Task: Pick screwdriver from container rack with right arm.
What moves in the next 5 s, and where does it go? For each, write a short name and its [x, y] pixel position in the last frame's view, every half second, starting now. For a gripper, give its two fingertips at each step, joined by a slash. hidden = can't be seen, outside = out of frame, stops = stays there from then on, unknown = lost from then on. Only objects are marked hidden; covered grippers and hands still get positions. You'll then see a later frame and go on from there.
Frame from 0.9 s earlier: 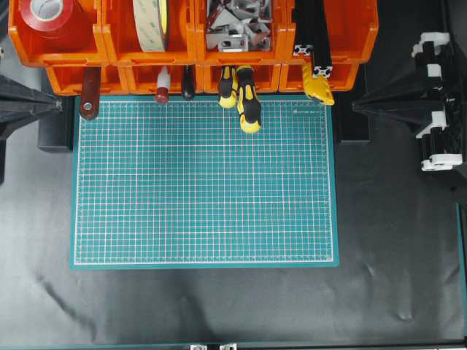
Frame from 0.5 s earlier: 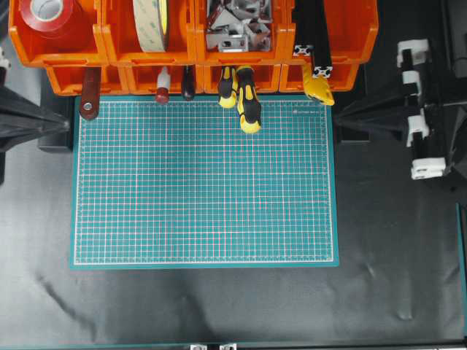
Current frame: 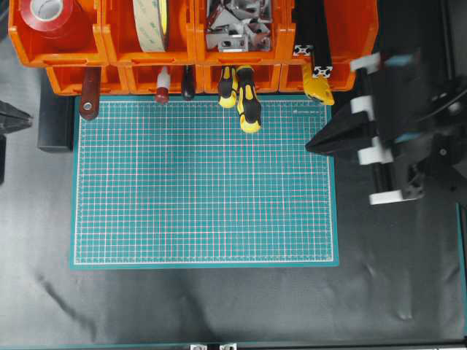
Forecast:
large yellow-black screwdriver: [247, 87] [247, 87] [247, 87] [247, 87] [247, 87] [247, 87] [247, 87] [246, 89] [249, 96] [263, 110] [271, 130]
robot's left gripper: [37, 119]/[36, 125] [36, 119]/[34, 125] [37, 121]/[36, 127] [38, 122]/[37, 128] [40, 126]/[39, 132] stops
robot's right gripper: [311, 149]/[310, 140] [280, 122]/[281, 114] [277, 153]/[276, 135] [264, 166]/[260, 126] [253, 167]/[251, 131] [253, 141]/[250, 104] [246, 133]/[246, 97] [243, 127]/[243, 104] [240, 131]/[241, 108] [258, 140]/[262, 120] [269, 167]/[274, 149]

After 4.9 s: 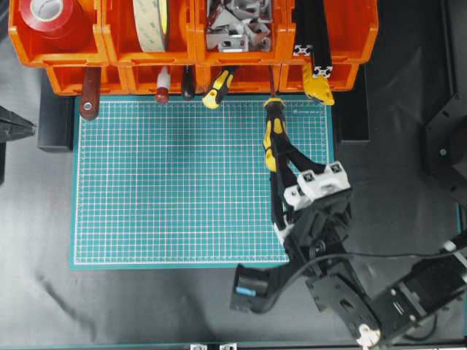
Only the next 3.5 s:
large yellow-black screwdriver: [274, 122] [251, 170] [228, 217] [209, 232] [195, 199] [200, 186] [211, 186] [220, 192]
robot's left gripper: [40, 127]/[39, 133] [37, 126]/[36, 132] [21, 119]/[19, 125] [20, 118]/[18, 123] [35, 119]/[34, 125] [37, 119]/[36, 125] [42, 121]/[41, 126] [41, 121]/[40, 126]
robot's right gripper: [270, 160]/[275, 141] [271, 263]/[281, 245] [231, 317]/[229, 301] [241, 255]/[229, 241] [218, 225]/[202, 213] [230, 216]/[214, 206] [251, 219]/[235, 212] [262, 214]/[237, 201]

